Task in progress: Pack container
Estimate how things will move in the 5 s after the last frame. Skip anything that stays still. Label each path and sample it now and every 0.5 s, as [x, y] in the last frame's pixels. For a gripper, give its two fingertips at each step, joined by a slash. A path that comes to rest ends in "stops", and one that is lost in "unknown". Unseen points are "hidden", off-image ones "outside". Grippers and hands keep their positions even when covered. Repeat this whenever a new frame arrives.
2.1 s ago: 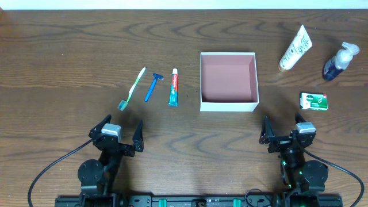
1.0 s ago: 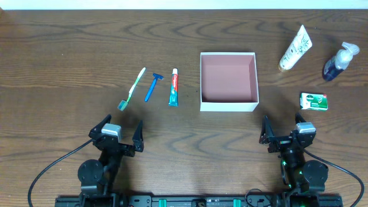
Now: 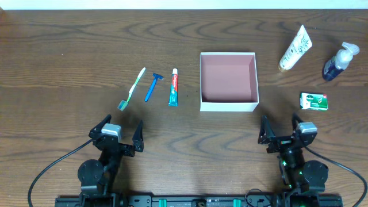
white lotion tube: [296, 49] [296, 49] [296, 49] [296, 49] [296, 49] [296, 49] [295, 48] [291, 42] [279, 23] [236, 41] [222, 53]
robot's right gripper: [264, 117]/[292, 114] [273, 110]/[305, 101] [300, 41]/[334, 41] [302, 31]/[334, 31] [299, 35]/[330, 35] [296, 46]/[312, 46] [303, 45]/[305, 45] [302, 36]/[303, 36] [290, 20]/[292, 19] [236, 39]/[238, 39] [225, 49]/[226, 49]

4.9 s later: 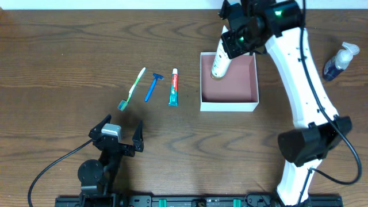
white lotion tube: [223, 54] [216, 50] [209, 50] [209, 58] stops
robot's right gripper: [226, 49]/[227, 48] [218, 46]/[219, 45] [210, 48]/[212, 47] [208, 48]/[217, 44] [238, 15]/[267, 9] [341, 20]/outside outside [362, 52]/outside [338, 56]/[364, 70] [331, 65]/[358, 73] [327, 66]/[353, 73]

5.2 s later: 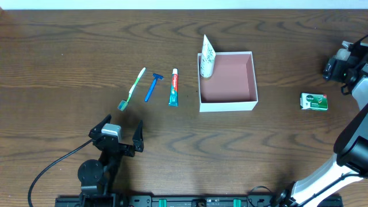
blue pump bottle: [339, 62] [340, 61] [341, 61] [341, 59] [331, 47] [294, 17] [246, 35] [235, 49] [229, 57] [226, 61] [225, 62]
robot's right gripper: [327, 65]/[354, 71] [331, 63]/[353, 68] [337, 60]/[351, 64] [339, 60]/[350, 63] [331, 46]/[341, 49] [285, 16]/[296, 16] [240, 37]/[250, 35] [230, 50]/[240, 48] [221, 59]/[231, 57] stops

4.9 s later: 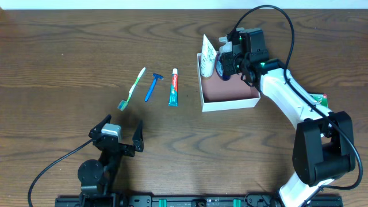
robot's right gripper: [221, 59]/[232, 57] [214, 58]/[228, 55] [218, 42]/[235, 39] [275, 30]/[307, 33] [325, 72]/[343, 95] [318, 87]/[325, 111] [314, 94]/[317, 116] [315, 93]/[318, 115] [312, 96]/[315, 117] [313, 100]/[315, 113] [316, 92]/[319, 105]

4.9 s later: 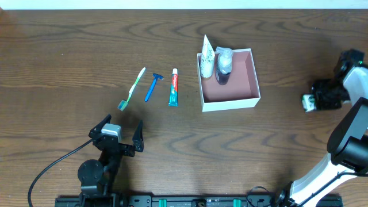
green and white soap box: [316, 101] [300, 60] [256, 61] [238, 79] stops
robot's left gripper: [111, 115]/[141, 121] [111, 115]/[141, 121] [111, 115]/[141, 121] [111, 115]/[141, 121] [111, 115]/[141, 121] [111, 115]/[141, 121] [111, 115]/[141, 121] [134, 120]/[158, 134] [136, 102]/[160, 117] [134, 81]/[163, 88] [147, 87]/[173, 91]
robot's right gripper: [314, 96]/[317, 109] [303, 52]/[311, 64] [247, 45]/[263, 50] [252, 44]/[271, 49] [305, 58]/[325, 80] [326, 64]/[342, 89] [324, 79]/[338, 102] stops

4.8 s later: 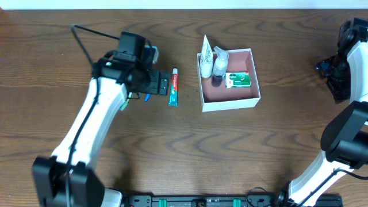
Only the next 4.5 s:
robot's left gripper: [141, 81]/[168, 85] [150, 88]/[175, 92] [152, 84]/[177, 87] [157, 85]/[182, 88] [158, 90]/[182, 92] [161, 89]/[185, 91] [162, 87]/[186, 89] [162, 88]/[186, 90] [162, 86]/[186, 88] [167, 87]/[178, 88]

